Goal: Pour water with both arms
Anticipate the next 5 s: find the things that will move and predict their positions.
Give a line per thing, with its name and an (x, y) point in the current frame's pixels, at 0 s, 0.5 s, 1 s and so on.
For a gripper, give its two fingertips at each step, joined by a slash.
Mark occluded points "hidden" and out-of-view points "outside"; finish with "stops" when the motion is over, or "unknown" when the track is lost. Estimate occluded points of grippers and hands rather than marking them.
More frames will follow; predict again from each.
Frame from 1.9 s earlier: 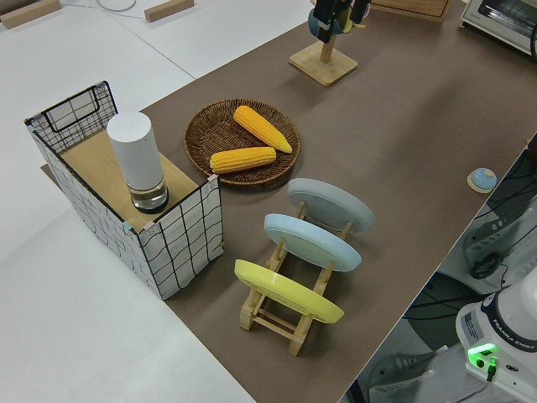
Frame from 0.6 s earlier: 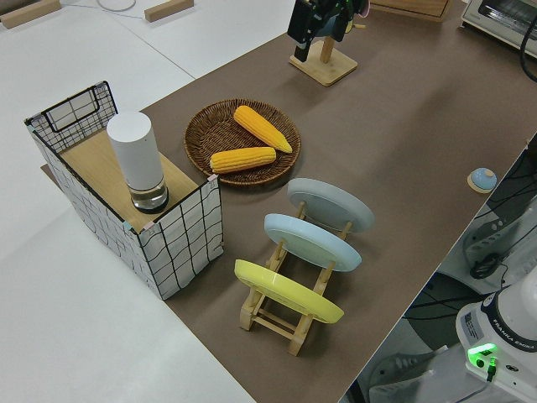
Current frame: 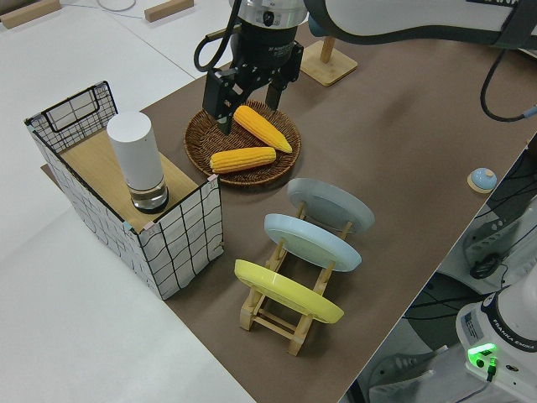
clear bottle with white sleeve: (139, 162) (139, 162) (139, 162) (139, 162) (139, 162) (138, 161) (138, 160) (138, 159) (136, 132) (134, 99) (165, 71)
robot's left gripper: (272, 105)/(228, 128) (222, 156)/(171, 184) (180, 138)/(126, 167) (159, 139)/(111, 172) (157, 145)/(111, 177) (162, 152)/(116, 182) (154, 152)/(121, 173) (152, 153)/(121, 172) (148, 140)/(119, 161) (146, 97)/(113, 119) (171, 63)/(138, 83)
robot's right gripper: outside outside/(399, 2) outside/(375, 1) outside/(364, 1) outside outside outside outside outside outside outside

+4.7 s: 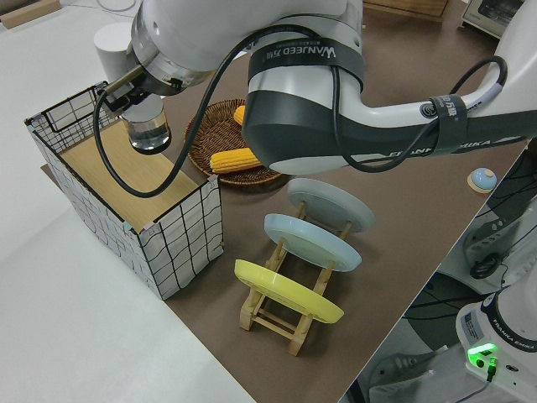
clear bottle with white sleeve: (133, 88) (182, 62) (229, 52) (272, 65) (316, 77) (339, 85) (340, 87) (342, 88) (342, 89) (353, 84) (368, 77)
pink mug: hidden hidden hidden hidden hidden (352, 88) (347, 98) (342, 107) stops
robot's left gripper: (149, 87)/(116, 108) (186, 53)/(154, 72) (252, 36)/(227, 52) (309, 58)/(289, 73) (341, 77)/(323, 92) (346, 84)/(328, 100) (347, 86)/(330, 101) (348, 87)/(330, 102) (348, 88)/(330, 103) (352, 85)/(334, 100) (370, 75)/(352, 87)
robot's right gripper: outside outside (419, 29)/(418, 29) (413, 56)/(412, 57) (379, 79)/(378, 80) (362, 95)/(361, 95) (363, 103)/(362, 103) (366, 106)/(359, 105) (373, 96)/(351, 94) (407, 36)/(384, 33) outside

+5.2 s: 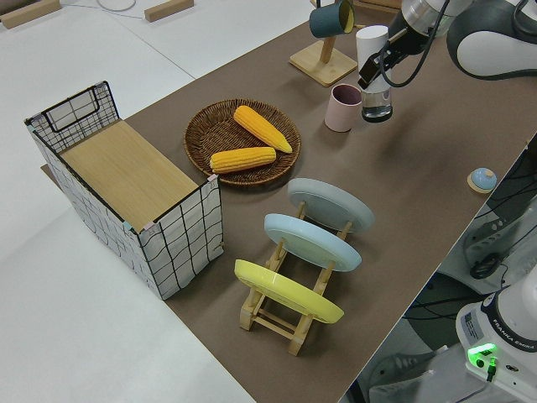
clear bottle with white sleeve: (374, 74) (381, 87) (387, 99) (385, 102) (383, 105) (380, 107) (376, 109) (378, 110) (380, 110) (382, 109) (385, 107)
robot's left gripper: (380, 73)/(362, 86) (392, 85)/(374, 96) (393, 98)/(376, 110) (386, 103)/(370, 115) (387, 105)/(370, 115) (389, 106)/(370, 115) (384, 107)/(366, 117) (386, 110)/(367, 120) (390, 108)/(371, 118) (394, 99)/(374, 109) (392, 107)/(373, 117)

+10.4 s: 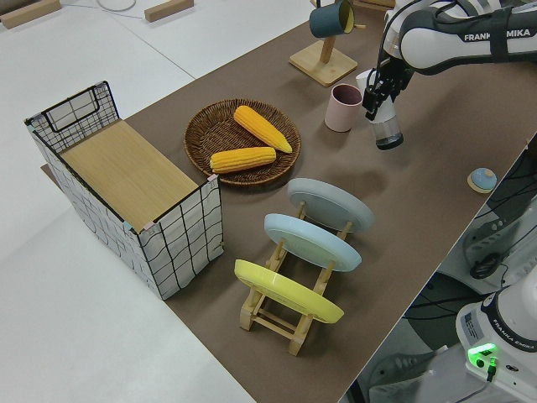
clear bottle with white sleeve: (379, 108) (326, 84) (273, 60) (221, 50) (173, 68) (124, 85) (122, 106) (123, 126) (123, 144) stops
robot's left gripper: (385, 108)/(370, 119) (343, 89)/(328, 103) (302, 56)/(285, 71) (219, 44)/(196, 60) (170, 49)/(143, 66) (137, 82)/(105, 101) (141, 118)/(110, 135) (137, 138)/(106, 156) (137, 140)/(106, 157) (144, 129)/(99, 158) (162, 129)/(116, 158)

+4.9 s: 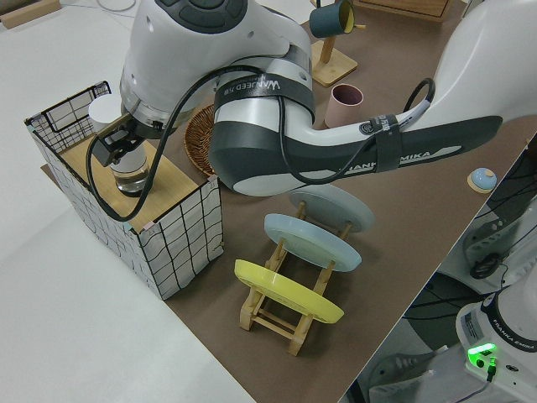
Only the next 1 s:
robot's left gripper: (159, 129)/(113, 158) (196, 108)/(151, 137) (284, 39)/(250, 60)

